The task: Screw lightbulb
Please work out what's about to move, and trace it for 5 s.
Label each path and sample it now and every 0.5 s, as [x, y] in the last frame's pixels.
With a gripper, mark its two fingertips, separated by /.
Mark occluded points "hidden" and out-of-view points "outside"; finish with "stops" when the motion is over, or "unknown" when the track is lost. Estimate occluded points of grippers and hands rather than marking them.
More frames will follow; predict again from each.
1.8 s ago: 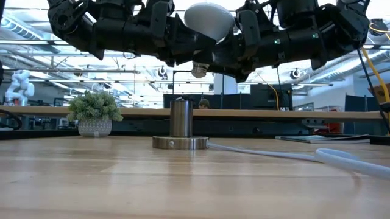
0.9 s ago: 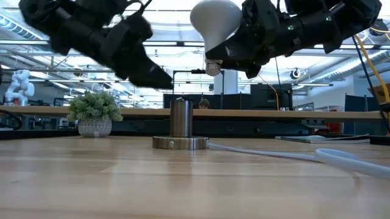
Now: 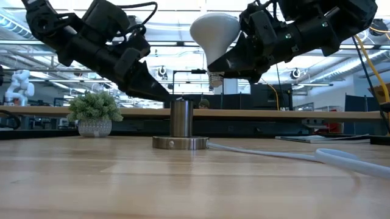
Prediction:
white light bulb: [215, 43] [214, 44] [213, 42] [217, 50] [220, 58] [222, 65] [222, 68] [221, 71] stops
metal lamp socket base: [181, 128] [181, 128] [182, 128] [193, 129] [203, 129] [212, 129] [216, 129] [220, 128] [222, 128] stops
white power cord: [323, 158] [323, 158] [324, 158] [326, 157] [329, 156] [331, 156] [333, 155] [336, 155] stops
robot's left gripper: [166, 99]/[168, 95] [163, 109]/[165, 104] [174, 121]/[176, 114] [202, 133]/[208, 131] [202, 134]/[209, 132] [203, 133]/[210, 131] [202, 132]/[210, 130] [203, 128]/[209, 128] [202, 93]/[206, 89] [207, 85]/[210, 77] [210, 80]/[213, 72]
robot's right gripper: [210, 68]/[211, 73] [207, 66]/[209, 71] [208, 67]/[209, 72] [211, 83]/[213, 86] [209, 74]/[210, 79] [215, 88]/[215, 92] [213, 90]/[214, 94] [216, 97]/[217, 101] [216, 98]/[217, 102] stops

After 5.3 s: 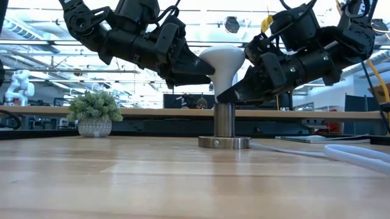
white light bulb: [222, 72] [228, 74] [231, 75] [233, 75] [201, 103] [174, 125] [168, 125] [171, 117] [209, 81] [225, 66] [227, 65]
metal lamp socket base: [224, 128] [233, 129] stops
robot's left gripper: [210, 80]/[214, 71] [212, 77]/[215, 67] [216, 74]/[220, 65] [216, 76]/[219, 67] [213, 81]/[217, 73] [203, 74]/[208, 67] [160, 76]/[165, 67] [157, 77]/[162, 70] [158, 76]/[163, 68] [160, 76]/[164, 68] [210, 74]/[213, 64]
robot's right gripper: [219, 101]/[219, 104] [228, 98]/[227, 103] [229, 100]/[228, 104] [229, 102]/[229, 105] [228, 101]/[228, 103] [225, 82]/[226, 87] [211, 84]/[213, 88] [177, 134]/[175, 132] [204, 101]/[202, 101] [244, 51]/[244, 56] [236, 50]/[236, 57]

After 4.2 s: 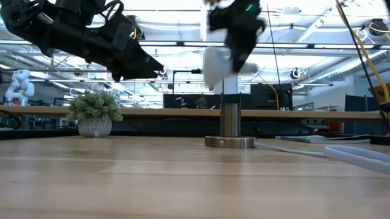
white light bulb: [224, 67] [226, 66] [227, 64] [229, 63] [230, 67] [231, 71] [231, 74] [230, 75] [229, 73] [229, 71] [228, 69]
robot's left gripper: [158, 74]/[163, 67] [175, 79]/[178, 69] [212, 69]/[215, 59] [214, 65]/[215, 54] [214, 67]/[216, 56] [215, 76]/[218, 67] [214, 78]/[218, 68] [214, 80]/[217, 72] [214, 81]/[217, 72] [215, 76]/[218, 69] [216, 76]/[218, 70]
robot's right gripper: [238, 71]/[236, 72] [251, 43]/[250, 51] [229, 61]/[229, 67] [219, 90]/[221, 94] [230, 93]/[231, 96] [233, 96]/[234, 99] [236, 90]/[238, 94] [236, 88]/[236, 92] [236, 89]/[235, 90] [235, 88]/[234, 86] [237, 90]/[235, 85]

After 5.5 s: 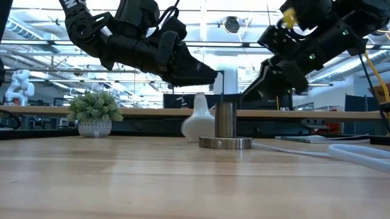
white light bulb: [200, 122] [196, 123] [191, 123] [189, 123] [201, 122] [222, 122] [232, 120] [243, 119] [254, 118] [310, 123] [322, 126]
metal lamp socket base: [225, 129] [225, 129] [225, 129] [225, 129] [225, 129] [225, 129] [224, 129] [221, 129] [218, 129] stops
robot's left gripper: [214, 81]/[216, 76] [180, 81]/[184, 74] [160, 93]/[167, 86] [160, 92]/[166, 86] [160, 91]/[167, 85] [159, 95]/[165, 89] [159, 96]/[164, 90] [161, 92]/[166, 85] stops
robot's right gripper: [242, 98]/[242, 96] [231, 70]/[234, 72] [200, 88]/[207, 91] [181, 101]/[191, 103] [186, 101]/[189, 102] [214, 101]/[217, 99] [256, 127]/[258, 127] [266, 143]/[268, 145] [280, 126]/[281, 129] [280, 80]/[280, 80] [299, 89]/[300, 90]

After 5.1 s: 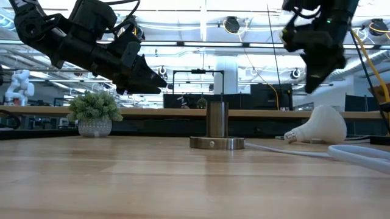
white light bulb: [321, 127] [322, 127] [324, 126] [305, 127] [305, 127] [270, 125] [235, 123] [226, 124] [217, 125] [209, 125] [203, 125]
robot's right gripper: [310, 93]/[311, 93] [348, 135]/[350, 135] [363, 141]/[365, 140] [325, 135]/[327, 136] [335, 135]/[337, 134] [324, 135]/[325, 136] [281, 117]/[282, 118] [243, 84]/[247, 87] [227, 119]/[231, 116] [215, 128]/[219, 126] [205, 136]/[212, 135]

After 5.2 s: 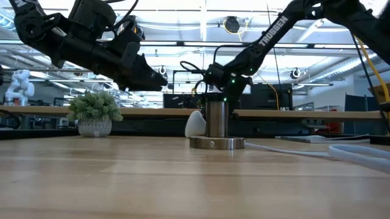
white light bulb: [202, 125] [220, 113] [253, 93] [233, 61] [219, 49] [216, 60] [215, 62] [215, 68] [218, 69] [216, 69] [214, 68]
robot's left gripper: [162, 88]/[167, 83] [163, 85]/[168, 81] [167, 79]/[170, 73] [188, 80]/[191, 70] [213, 79]/[215, 69] [215, 69]/[215, 58] [214, 75]/[214, 64] [212, 85]/[211, 77] [211, 87]/[211, 79] [210, 92]/[210, 85] [209, 93]/[210, 87]
robot's right gripper: [206, 138]/[213, 137] [230, 120]/[232, 120] [260, 100]/[263, 104] [237, 62]/[238, 69] [216, 69]/[218, 76] [203, 81]/[206, 88] [211, 100]/[214, 103] [213, 98]/[215, 101] [220, 90]/[222, 94] [225, 86]/[227, 91] [223, 73]/[225, 79]

